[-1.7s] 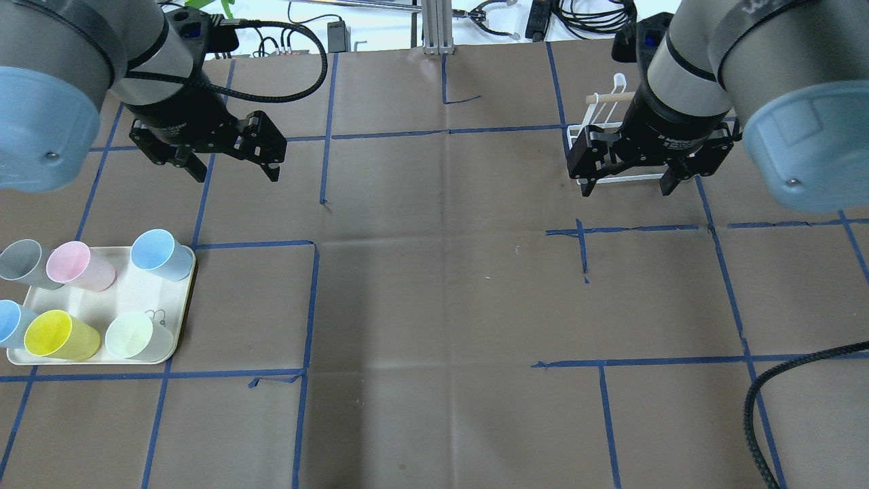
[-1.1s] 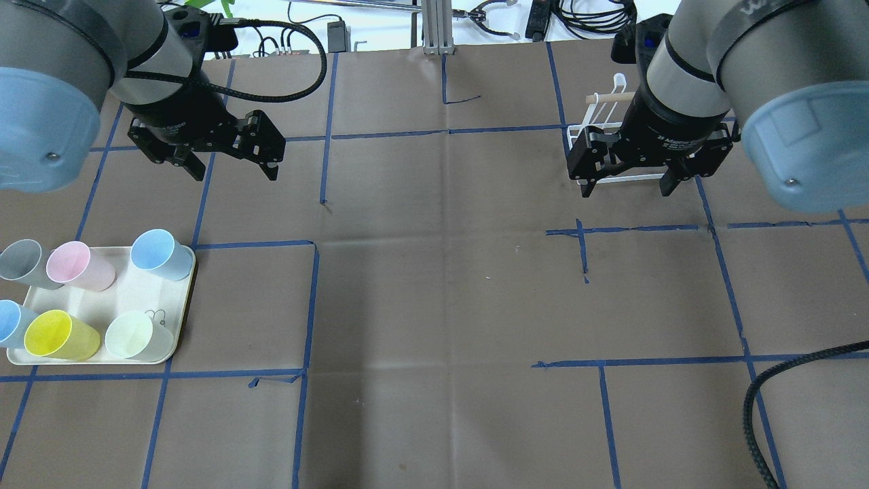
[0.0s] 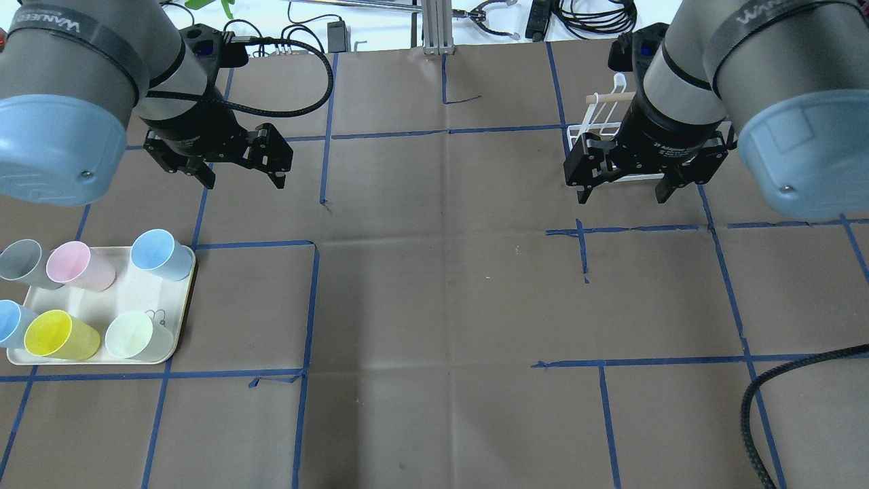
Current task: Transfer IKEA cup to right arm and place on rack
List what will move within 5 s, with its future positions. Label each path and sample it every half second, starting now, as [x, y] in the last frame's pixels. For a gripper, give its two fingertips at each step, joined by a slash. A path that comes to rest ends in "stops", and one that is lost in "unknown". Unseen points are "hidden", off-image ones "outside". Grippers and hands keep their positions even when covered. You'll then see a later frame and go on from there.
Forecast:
light blue cup: [162, 254] [162, 254] [162, 254] [162, 254] [162, 254] [162, 254] [162, 254] [162, 254] [157, 247] [138, 221] [120, 195]
robot's left gripper: [216, 184]/[280, 183] [194, 191]/[256, 192] [111, 197]/[171, 198] [98, 203]/[154, 205] [133, 218]/[183, 220] [158, 243]/[204, 244] [155, 258]/[201, 258] [153, 259]/[198, 258] [169, 256]/[183, 256] [155, 233]/[156, 233] [115, 187]/[116, 188]
robot's right gripper: [583, 198]/[654, 198] [577, 201]/[647, 202] [574, 195]/[643, 196] [560, 190]/[628, 193] [547, 183]/[611, 187] [523, 160]/[584, 170] [502, 143]/[559, 168] [490, 132]/[539, 170] [478, 140]/[518, 184] [479, 136]/[513, 186] [480, 132]/[507, 185]

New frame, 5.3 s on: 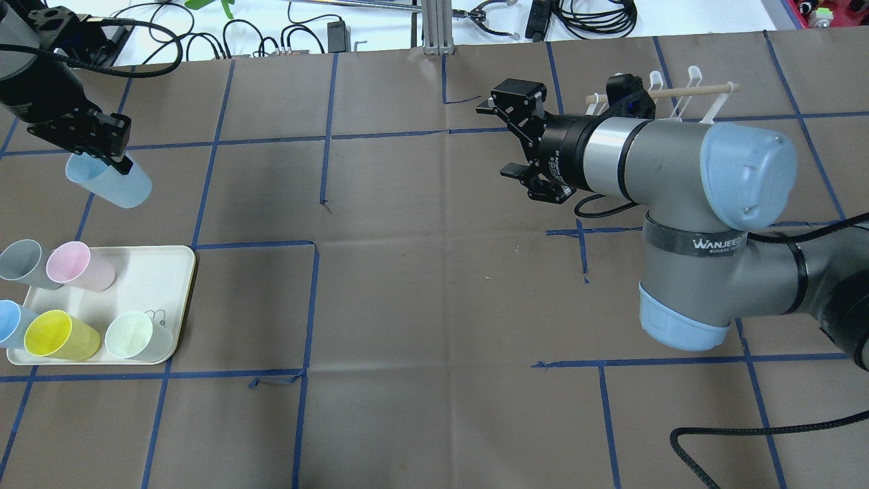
light blue cup: [109, 179] [196, 128] [283, 84] [349, 91] [378, 98] [408, 106] stops
robot's left gripper: [125, 170]/[126, 171] [209, 122]/[211, 122] [292, 87]/[293, 87] [361, 101]/[362, 102] [403, 112]/[404, 112] [422, 124]/[424, 125] stops
robot's right gripper: [482, 111]/[504, 169] [480, 86]/[496, 144] [482, 89]/[497, 145] [483, 88]/[498, 144] [483, 84]/[495, 142] [482, 88]/[493, 145] [485, 93]/[487, 152] [481, 88]/[482, 148] [464, 93]/[467, 152] [454, 90]/[458, 149] [437, 86]/[443, 144]

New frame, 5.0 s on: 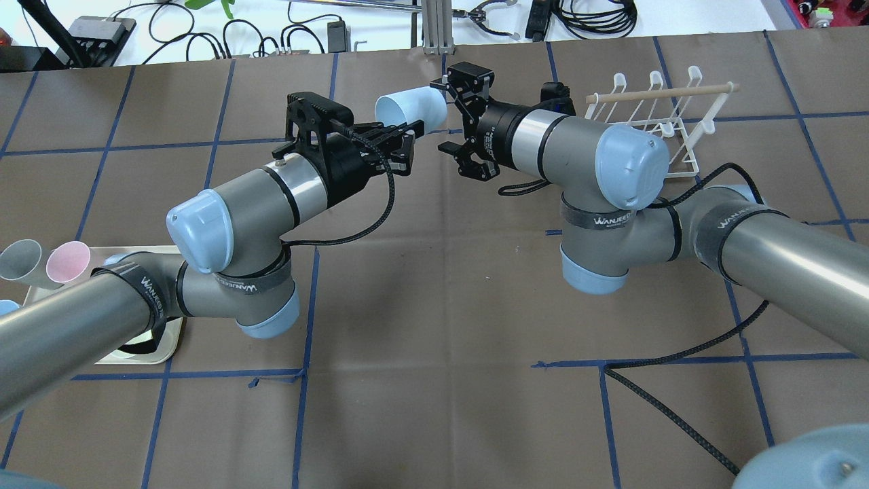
light blue cup: [410, 110] [411, 111] [411, 111] [411, 112] [415, 115] [419, 116] [419, 117] [418, 117] [438, 102] [475, 74] [512, 47]
robot's left gripper: [421, 125]/[422, 125] [421, 126]/[422, 126] [422, 126]/[423, 126] [422, 126]/[423, 126] [427, 127]/[428, 128] [431, 128]/[432, 129] [430, 128]/[434, 130] [411, 121]/[445, 135] [375, 112]/[421, 128] [320, 115]/[366, 122] [276, 129]/[323, 121]
robot's right gripper: [436, 86]/[443, 143] [429, 81]/[436, 139] [422, 85]/[430, 142] [421, 87]/[429, 142] [418, 88]/[426, 144] [417, 90]/[425, 144] [414, 96]/[421, 137] [414, 95]/[421, 136] [416, 91]/[422, 131] [440, 50]/[445, 92] [494, 20]/[506, 58]

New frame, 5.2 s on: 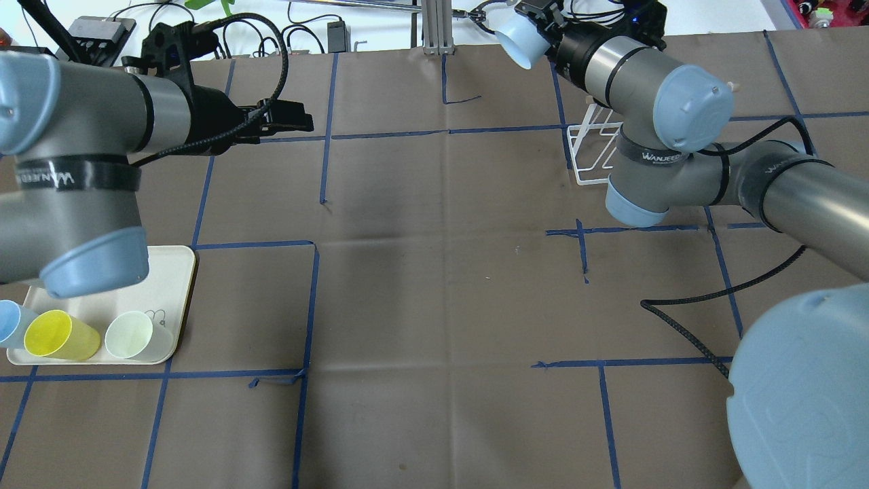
light blue cup: [524, 38] [583, 21] [628, 10] [635, 20] [630, 35] [625, 51] [620, 74] [615, 95] stops
robot's left gripper: [262, 135]/[311, 123] [225, 162]/[285, 153] [212, 168]/[278, 167] [204, 173]/[271, 171] [157, 201]/[222, 199] [82, 274]/[144, 271] [60, 326]/[118, 322] [88, 327]/[142, 324] [116, 330]/[168, 328] [126, 337]/[176, 334] [126, 343]/[176, 341]
robot's right gripper: [519, 8]/[534, 42] outside/[613, 6] outside/[644, 3] [611, 23]/[649, 22] [606, 38]/[643, 37] [603, 46]/[639, 45] [601, 50]/[637, 49] [596, 52]/[644, 52] [596, 52]/[645, 51] [603, 30]/[654, 29] outside

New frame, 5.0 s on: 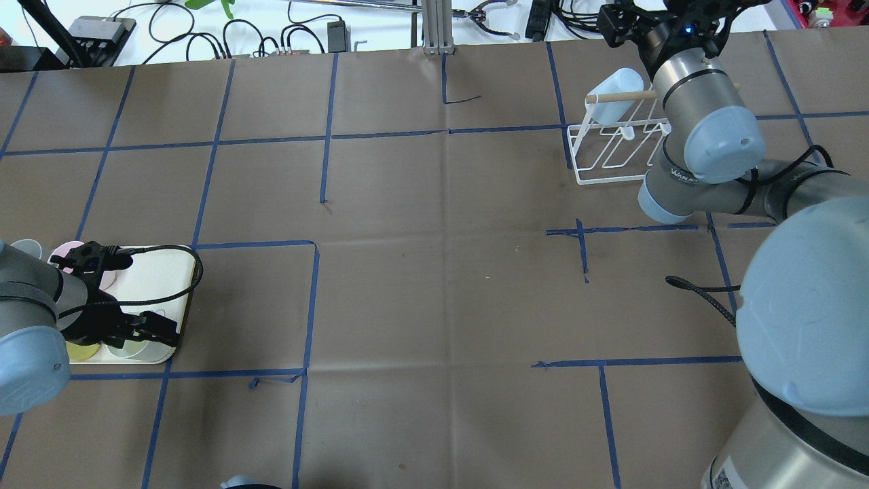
pale greenish-white cup: [139, 337] [136, 337] [133, 337] [119, 292] [102, 229] [84, 165] [162, 116] [254, 76] [313, 84] [356, 91] [384, 87]
robot's left gripper: [126, 343]/[176, 341] [128, 342]/[174, 340] [149, 340]/[156, 340] [126, 308]/[127, 308] [76, 230]/[78, 230] [81, 158]/[83, 158] [182, 112]/[184, 112] [257, 79]/[258, 79] [321, 99]/[322, 100] [359, 110]/[360, 111] [389, 102]/[390, 102]
robot's right gripper: outside outside outside/[597, 1] outside/[562, 19] [510, 6]/[535, 43] [499, 23]/[514, 71] [490, 33]/[493, 88] [477, 43]/[480, 99] [473, 52]/[477, 106] [468, 55]/[474, 108] [461, 60]/[469, 112]

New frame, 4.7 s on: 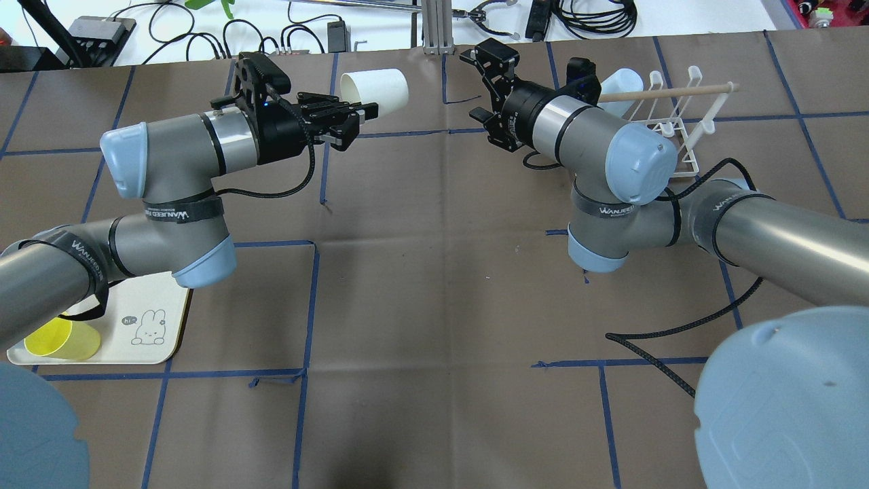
pale greenish-white cup: [373, 92] [390, 84] [392, 85] [396, 86] stops
robot's left gripper: [376, 108]/[376, 108] [393, 100]/[394, 100] [394, 100]/[395, 100] [399, 101]/[400, 102] stops
robot's right gripper: [466, 57]/[474, 110] [452, 63]/[461, 115] [440, 66]/[448, 119] [431, 61]/[435, 117] [424, 54]/[428, 110] [413, 57]/[418, 112] [411, 59]/[416, 114] [405, 59]/[410, 113] [402, 59]/[407, 112] [400, 58]/[406, 109] [399, 61]/[403, 104]

